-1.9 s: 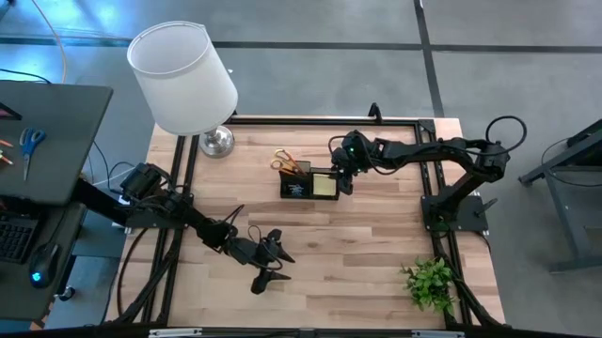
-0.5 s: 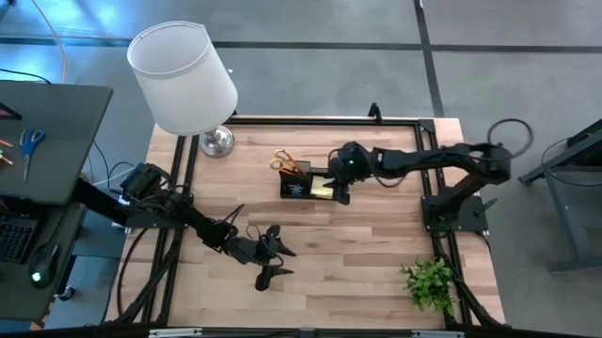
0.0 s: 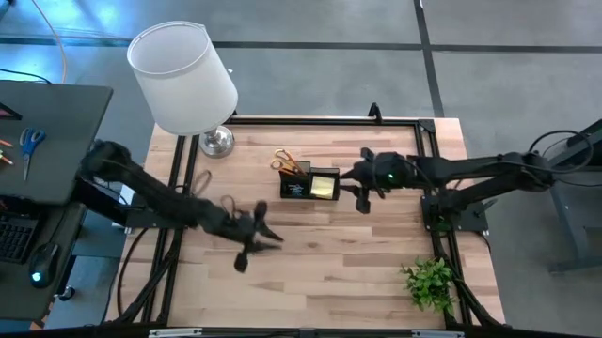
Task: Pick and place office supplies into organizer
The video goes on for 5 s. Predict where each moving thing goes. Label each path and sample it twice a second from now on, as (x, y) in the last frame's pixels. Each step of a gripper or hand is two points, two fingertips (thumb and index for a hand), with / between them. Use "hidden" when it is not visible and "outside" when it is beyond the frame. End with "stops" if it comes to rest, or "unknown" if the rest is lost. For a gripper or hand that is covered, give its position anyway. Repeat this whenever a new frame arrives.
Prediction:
robot's left gripper: (285, 245)/(283, 251) (262, 219)/(262, 219) (240, 210)/(240, 210) (235, 205)/(235, 205) (230, 203)/(230, 203) (234, 207)/(234, 207) (236, 203)/(236, 203) stops
robot's right gripper: (337, 186)/(338, 178) (357, 193)/(357, 185) (373, 192)/(374, 184) (379, 195)/(379, 187) stops

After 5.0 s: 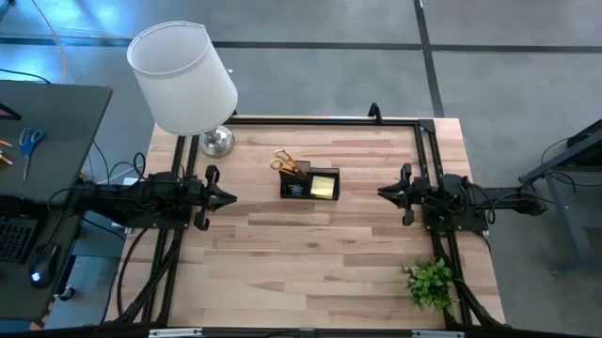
human hand: outside outside outside (0, 299)/(10, 275) (0, 284)/(15, 260) (4, 282)/(27, 250) (8, 277)/(30, 247) (9, 276)/(32, 249) stops

